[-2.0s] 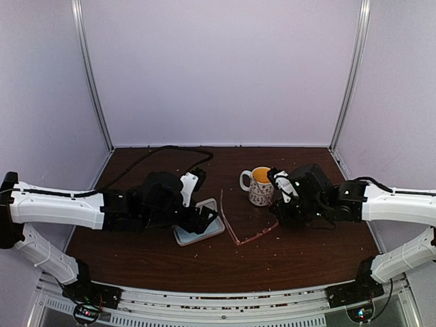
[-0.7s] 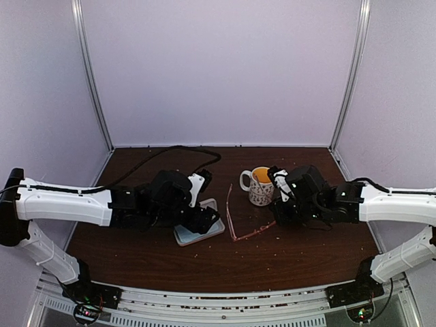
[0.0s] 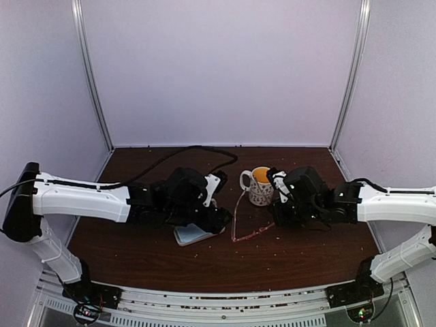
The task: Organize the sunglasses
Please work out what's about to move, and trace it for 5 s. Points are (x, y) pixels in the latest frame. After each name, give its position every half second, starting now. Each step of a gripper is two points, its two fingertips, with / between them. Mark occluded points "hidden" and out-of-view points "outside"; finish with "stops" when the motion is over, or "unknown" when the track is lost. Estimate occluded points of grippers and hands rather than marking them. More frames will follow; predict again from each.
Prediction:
pink-framed sunglasses: (251, 223) (255, 223) (258, 222) (259, 222) (257, 223) (255, 227) (255, 228) (255, 229) (255, 228) (251, 231) (248, 234)
robot's left gripper: (214, 208)/(232, 218) (228, 210)/(244, 222) (230, 213)/(245, 226) (222, 209)/(239, 225) (235, 218)/(248, 244) (248, 214)/(258, 241) (248, 219)/(255, 244) (246, 222)/(252, 240) (245, 223)/(250, 238) stops
robot's right gripper: (269, 208)/(269, 208) (268, 207)/(268, 207) (273, 203)/(273, 203) (274, 204)/(274, 204) (271, 208)/(271, 208) (267, 213)/(267, 213) (267, 214)/(267, 214) (268, 215)/(268, 215) (266, 216)/(268, 215) (265, 216)/(271, 215) (268, 214)/(275, 212)

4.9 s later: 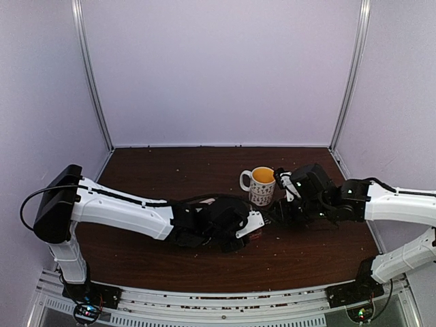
robot's left gripper: (243, 224)/(247, 237) (241, 227)/(246, 244) (227, 227)/(233, 244) (225, 225)/(232, 242) (224, 224)/(232, 242) (223, 223)/(232, 242) (219, 223)/(229, 244) (228, 219)/(238, 245) (237, 224)/(239, 251) (244, 226)/(242, 248) (240, 231)/(239, 244)
robot's right gripper: (268, 213)/(275, 211) (269, 216)/(277, 215) (253, 216)/(260, 214) (244, 215)/(251, 213) (248, 213)/(254, 211) (249, 212)/(250, 212) (254, 210)/(254, 210) (264, 203)/(264, 203) stops

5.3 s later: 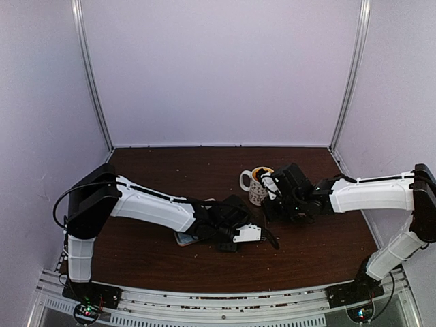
robot's right gripper: (262, 206)/(262, 206) (255, 215)/(255, 215) (259, 208)/(263, 206) (258, 216)/(266, 213) (252, 221)/(259, 218) (246, 224)/(253, 221) (241, 228)/(248, 225) (246, 226)/(257, 222) (251, 228)/(262, 225) (257, 231)/(268, 228) (256, 230)/(264, 224)

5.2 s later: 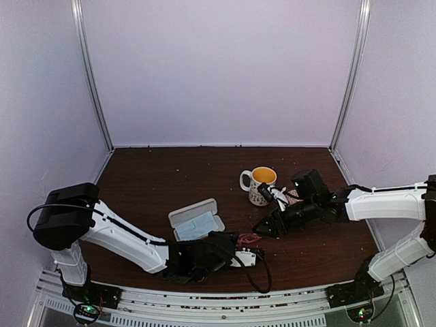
pink-framed sunglasses: (242, 240) (240, 242) (236, 244) (234, 246) stops
robot's left gripper: (237, 232)/(237, 242) (236, 237)/(237, 246) (229, 248)/(230, 258) (224, 238)/(229, 257) (230, 243)/(233, 258) (231, 248)/(233, 256) (228, 246)/(229, 252) stops
robot's right gripper: (253, 230)/(261, 224) (252, 230)/(260, 224) (252, 229)/(261, 224) (251, 231)/(260, 226) (252, 232)/(261, 228) (253, 234)/(262, 229) (253, 233)/(262, 229) (244, 233)/(254, 232) (239, 238)/(249, 236) (246, 244)/(253, 236) (247, 256)/(252, 242)

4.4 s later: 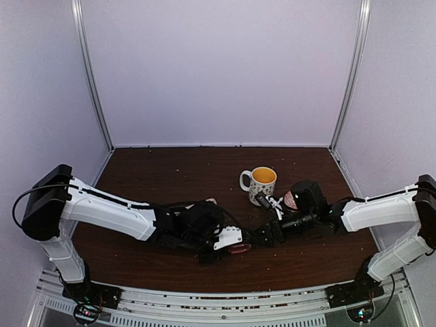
pink-framed sunglasses: (232, 249) (233, 247) (233, 249) (234, 252) (234, 253) (233, 255) (232, 257) (230, 257) (229, 258) (227, 261) (227, 261)
robot's left gripper: (228, 247)/(229, 254) (230, 244)/(231, 252) (232, 249)/(233, 256) (232, 253)/(232, 260) (232, 253)/(232, 261) (233, 255)/(233, 262) (232, 256)/(232, 265) (231, 255)/(231, 267) (228, 256)/(228, 268) (223, 259)/(224, 272) (224, 251)/(224, 268)
robot's right gripper: (246, 241)/(253, 235) (246, 254)/(251, 240) (243, 255)/(248, 239) (239, 260)/(244, 244) (239, 263)/(244, 247) (239, 263)/(243, 251) (241, 263)/(244, 254) (241, 263)/(244, 256) (239, 264)/(241, 258) (238, 268)/(240, 262) (238, 269)/(240, 264)

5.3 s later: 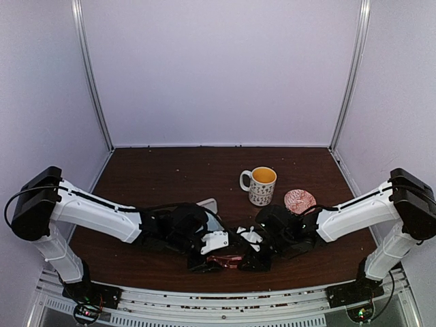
pink-framed sunglasses: (226, 261) (226, 261) (226, 261) (226, 258) (223, 254) (221, 254) stops
robot's left gripper: (221, 251)/(222, 269) (219, 254)/(219, 271) (218, 256)/(218, 267) (216, 253)/(217, 262) (214, 246)/(215, 256) (214, 241)/(216, 254) (204, 236)/(211, 255) (200, 248)/(206, 264) (199, 250)/(204, 266) (201, 251)/(205, 264) (204, 249)/(209, 265)
robot's right gripper: (238, 268)/(240, 264) (239, 268)/(241, 263) (238, 268)/(241, 262) (239, 272)/(245, 259) (244, 259)/(251, 249) (239, 243)/(248, 235) (232, 236)/(242, 231) (230, 239)/(239, 236) (231, 241)/(240, 239) stops

